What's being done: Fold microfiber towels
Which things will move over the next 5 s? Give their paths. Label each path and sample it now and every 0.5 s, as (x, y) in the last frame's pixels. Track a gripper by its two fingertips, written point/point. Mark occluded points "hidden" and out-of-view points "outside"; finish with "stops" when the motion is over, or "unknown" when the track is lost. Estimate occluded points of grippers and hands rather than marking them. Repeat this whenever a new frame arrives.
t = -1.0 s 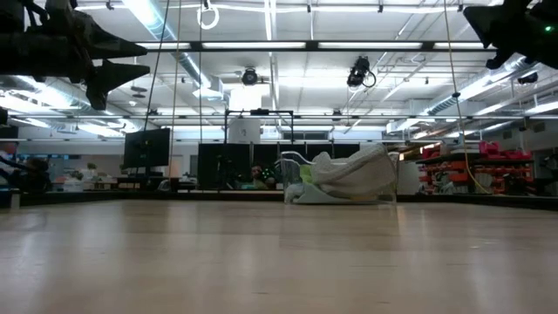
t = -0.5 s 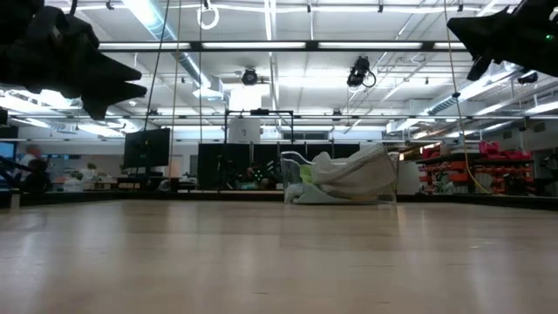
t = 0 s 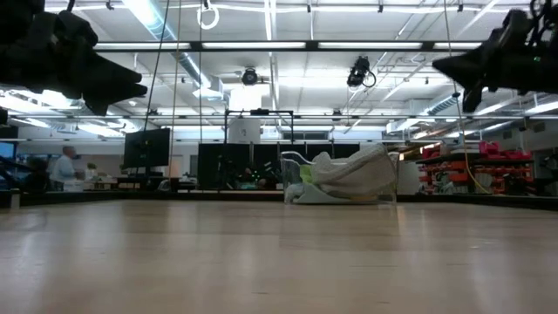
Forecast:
robot's left gripper: (147, 93)/(141, 81) (143, 93)/(133, 80) (142, 92)/(131, 78) (142, 92)/(132, 78) (143, 87)/(133, 73) stops
robot's right gripper: (432, 60)/(431, 61) (431, 72)/(430, 74) (453, 43)/(451, 44) (469, 47)/(466, 48) (469, 53)/(466, 55) stops

